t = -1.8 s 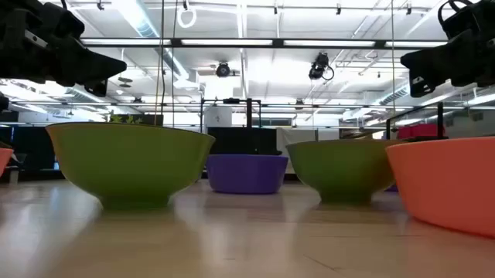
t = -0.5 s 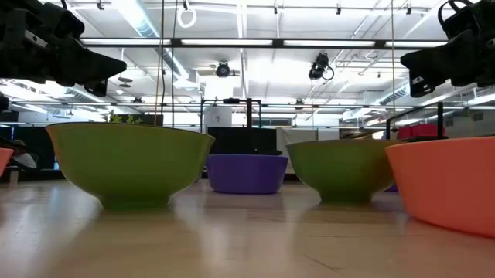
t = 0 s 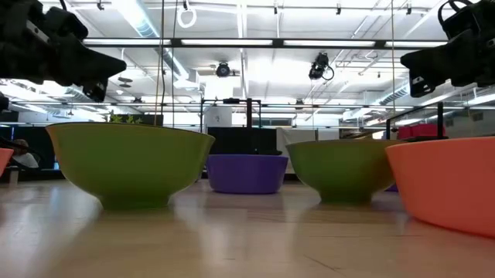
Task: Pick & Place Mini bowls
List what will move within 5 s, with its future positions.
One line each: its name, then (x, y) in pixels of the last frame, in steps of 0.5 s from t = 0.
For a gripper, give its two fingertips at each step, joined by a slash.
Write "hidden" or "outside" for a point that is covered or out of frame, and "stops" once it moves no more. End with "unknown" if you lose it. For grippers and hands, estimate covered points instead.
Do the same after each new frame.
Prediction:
purple plastic bowl: (246, 174) (246, 174) (246, 174) (246, 174) (244, 173) (247, 172) (286, 123) (310, 120) (297, 148) (286, 151) (281, 152)
robot's left gripper: (125, 67)/(124, 66) outside (168, 32)/(167, 31) (248, 116)/(239, 114) (251, 164)/(249, 167) (251, 167)/(250, 169) (296, 100)/(296, 100) (317, 112)/(317, 112) (305, 141)/(305, 141) (294, 146)/(295, 146) (289, 151)/(290, 152)

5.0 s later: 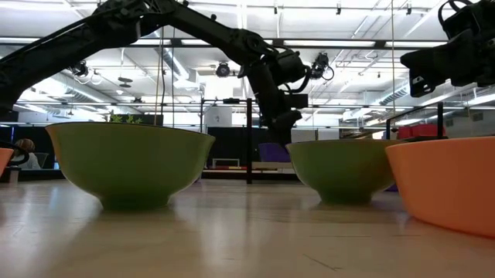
green footed bowl: (346, 170) (346, 170) (346, 170) (346, 170) (346, 170) (346, 170) (346, 170) (346, 170) (346, 170) (346, 170) (333, 165)
robot's left gripper: (289, 151)/(290, 152) (290, 140)/(295, 141) (318, 94)/(321, 86) (303, 45)/(303, 38) (233, 52)/(232, 47) (201, 77)/(197, 73) (205, 84)/(205, 84) (206, 88)/(207, 87) (203, 95)/(203, 95) stops
robot's right gripper: (406, 58)/(403, 60) (406, 58)/(403, 60) (406, 58)/(403, 60) (406, 58)/(403, 60) (406, 57)/(403, 58) outside outside (307, 31)/(302, 40) (346, 123)/(333, 133) (340, 141)/(333, 146) (338, 157)/(335, 158)

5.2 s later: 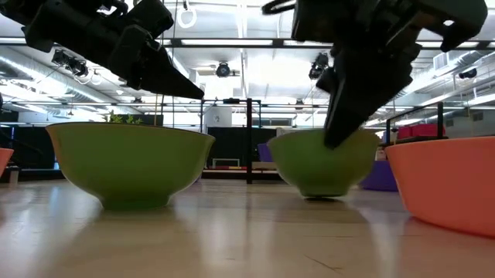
green footed bowl: (323, 161) (346, 145) (366, 135) (376, 149) (381, 151) stops
robot's right gripper: (331, 142)/(330, 142) (333, 86)/(332, 86) (360, 133)/(360, 133) (369, 145)/(369, 145) (370, 150)/(371, 149) (361, 139)/(365, 137) (385, 86)/(379, 93) outside outside outside outside

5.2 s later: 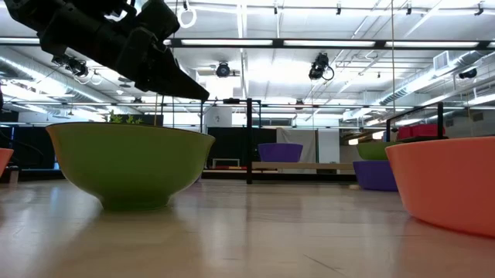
orange plastic bowl: hidden hidden (447, 39) (390, 93) (333, 148) (333, 149) (333, 154) stops
robot's right gripper: outside outside outside (335, 119)/(335, 119) (333, 145)/(333, 145) (332, 147)/(332, 147) (331, 147)/(331, 146) (325, 120)/(327, 119) (375, 73)/(370, 79) outside/(478, 91) outside/(492, 159)

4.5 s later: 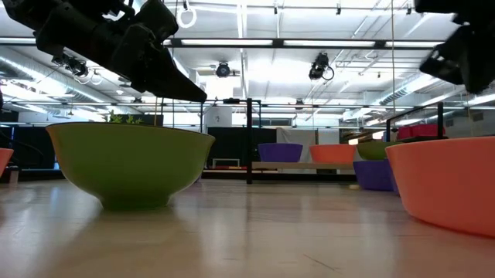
purple plastic bowl: (439, 178) (439, 178) (439, 178) (373, 119) (306, 60) (279, 110) (281, 135) (283, 139) (282, 146) stops
robot's right gripper: outside/(478, 91) outside/(492, 159) outside/(492, 168) outside (321, 57)/(321, 57) (282, 109)/(282, 109) (284, 134)/(284, 133) (285, 134)/(285, 134) (284, 133)/(283, 131) (297, 106)/(296, 107) (383, 40)/(381, 42)

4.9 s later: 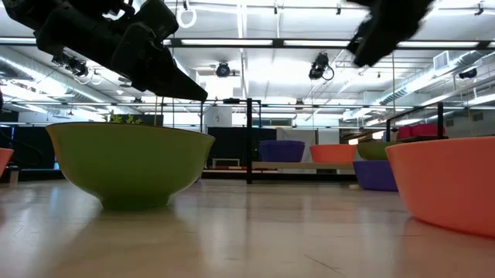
orange plastic bowl: (483, 186) (483, 186) (483, 186) (483, 186) (428, 138) (376, 110) (329, 114) (329, 137) (331, 148) stops
robot's left gripper: (207, 97)/(206, 96) (207, 96)/(207, 94) (208, 94)/(208, 93) (206, 95)/(205, 93) (198, 93)/(195, 90) (187, 80)/(183, 74) (175, 74)/(169, 67) (166, 69)/(163, 61) (167, 69)/(165, 61) (180, 14)/(176, 9) (2, 24)/outside
robot's right gripper: (358, 63)/(356, 65) outside outside outside outside (344, 61)/(344, 61) (313, 101)/(313, 101) (330, 134)/(330, 134) (328, 139)/(327, 139) (309, 92)/(305, 96) (329, 66)/(323, 68)

